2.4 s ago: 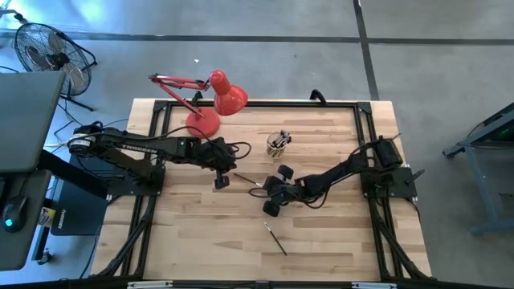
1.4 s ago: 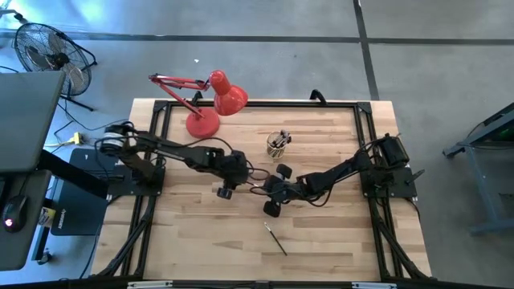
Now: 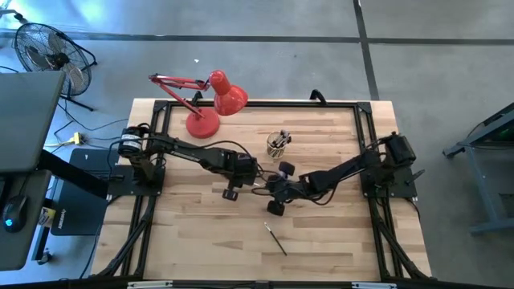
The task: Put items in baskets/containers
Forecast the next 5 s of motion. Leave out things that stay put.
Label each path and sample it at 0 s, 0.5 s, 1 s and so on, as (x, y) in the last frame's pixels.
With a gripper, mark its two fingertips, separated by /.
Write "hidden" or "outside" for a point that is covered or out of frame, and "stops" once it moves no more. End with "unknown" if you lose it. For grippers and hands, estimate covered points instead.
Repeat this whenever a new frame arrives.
dark pen: (257, 182) (257, 170) (266, 153) (277, 132) (284, 134) hidden hidden hidden (279, 140) stops
robot's left gripper: (244, 181)/(244, 182) (246, 172)/(246, 172) (272, 150)/(272, 150) (283, 136)/(283, 136) (289, 135)/(289, 137) (292, 133)/(293, 136) (308, 135)/(308, 139) (303, 160)/(304, 164) (274, 173)/(275, 177) (248, 185)/(248, 185) (221, 174)/(221, 174)
robot's right gripper: (264, 187)/(265, 186) (292, 186)/(293, 184) (302, 194)/(302, 194) (300, 189)/(300, 189) (301, 178)/(301, 177) (300, 176)/(300, 176) (299, 180)/(299, 179) (301, 184)/(301, 184) (300, 185)/(300, 185) (303, 175)/(303, 175) (324, 179)/(324, 179)

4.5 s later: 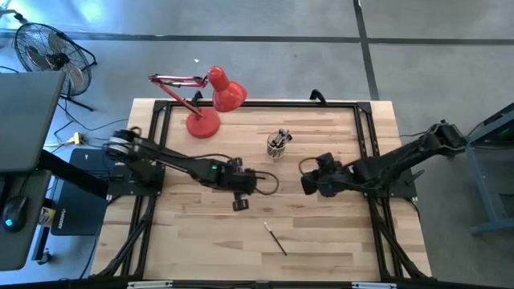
thin black pen: hidden hidden hidden hidden hidden (329, 186) (319, 188) hidden hidden (266, 149) (275, 134)
robot's left gripper: (248, 185)/(248, 185) (219, 174)/(219, 174) (214, 178)/(214, 178) (214, 179)/(214, 179) (216, 178)/(216, 178) (220, 177)/(220, 177) (222, 177)/(222, 177) (225, 177)/(225, 177) (225, 181)/(225, 181) (230, 174)/(230, 174) (229, 160)/(229, 160)
robot's right gripper: (305, 175)/(305, 175) (324, 180)/(324, 180) (336, 183)/(340, 184) (330, 178)/(338, 180) (331, 176)/(338, 179) (330, 176)/(331, 176) (318, 175)/(319, 175) (308, 171)/(308, 171) (283, 167)/(283, 167) (261, 136)/(261, 136) (274, 118)/(274, 118)

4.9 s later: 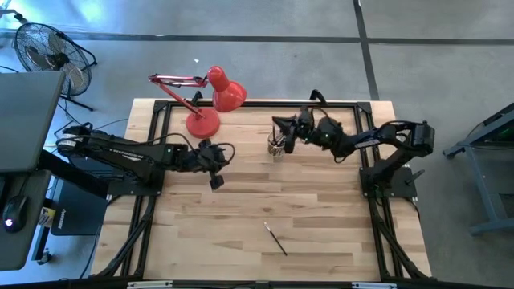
robot's left gripper: (229, 163)/(230, 163) (229, 158)/(229, 158) (229, 157)/(229, 157) (229, 157)/(229, 157) (229, 161)/(229, 161) (231, 184)/(231, 184) (246, 213)/(246, 213) (263, 219)/(263, 219) (265, 222)/(265, 222) stops
robot's right gripper: (273, 120)/(273, 120) (273, 131)/(274, 130) (274, 133)/(275, 129) (276, 132)/(278, 125) (283, 154)/(283, 154) (286, 189)/(286, 189) (301, 230)/(302, 230) (309, 240)/(309, 240) (313, 243)/(313, 243) stops

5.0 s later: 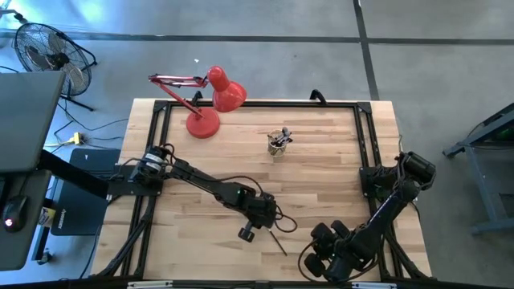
black pen with silver tip: (275, 238) (275, 239) (279, 232) (281, 226) (281, 224) (282, 222) (282, 220) (278, 212) (269, 201) (260, 189) (257, 183)
robot's left gripper: (266, 225)/(266, 225) (266, 228)/(266, 228) (268, 226)/(268, 226) (270, 222)/(270, 222) (270, 221)/(270, 221) (271, 221)/(271, 221) (273, 220)/(272, 222) (263, 200)/(262, 205) (241, 193)/(241, 198) (252, 184)/(252, 187) (256, 172)/(257, 174)
robot's right gripper: (313, 244)/(313, 244) (312, 244)/(312, 244) (305, 245)/(306, 244) (295, 238)/(298, 232) (300, 227)/(300, 220) (301, 227)/(302, 220) (302, 223)/(302, 222) (301, 221)/(301, 220) (293, 217)/(293, 216) (265, 202)/(265, 201) (256, 193)/(256, 193)

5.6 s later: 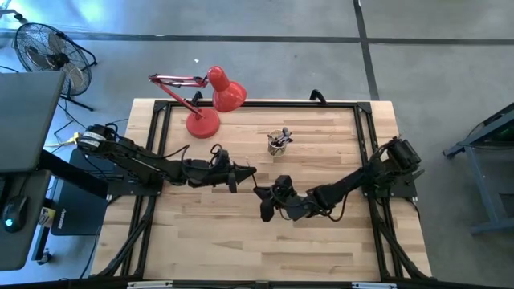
black pen with silver tip: (252, 174) (252, 184) (255, 178) (271, 161) (277, 153) (282, 145) stops
robot's left gripper: (256, 168)/(256, 169) (256, 180)/(257, 181) (256, 176)/(256, 177) (280, 155)/(280, 155) (291, 132)/(291, 132) (287, 132)/(287, 132) (284, 138)/(285, 140) (285, 134)/(287, 137) (286, 129)/(288, 133) (287, 135)/(289, 139) (287, 135)/(289, 139)
robot's right gripper: (255, 189)/(256, 189) (254, 207)/(257, 202) (286, 214)/(286, 213) (303, 191)/(303, 191) (313, 174)/(313, 174) (315, 178)/(315, 178) (315, 178)/(315, 178) (315, 178)/(315, 178) (314, 173)/(314, 173) (321, 166)/(321, 166) (324, 169)/(324, 169)

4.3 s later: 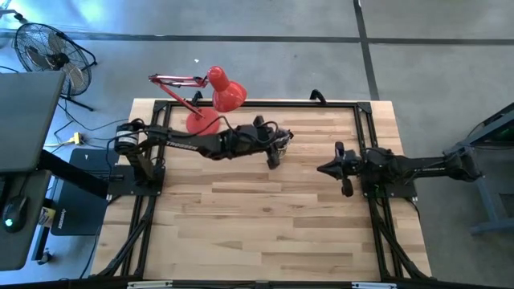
robot's left gripper: (287, 134)/(289, 138) (287, 134)/(289, 138) (287, 135)/(289, 139) (287, 135)/(289, 140) (289, 137)/(291, 141) (288, 139)/(290, 144) (268, 162)/(268, 163) (230, 173)/(230, 174) (211, 172)/(211, 172) (203, 165)/(203, 165) (204, 160)/(204, 160)

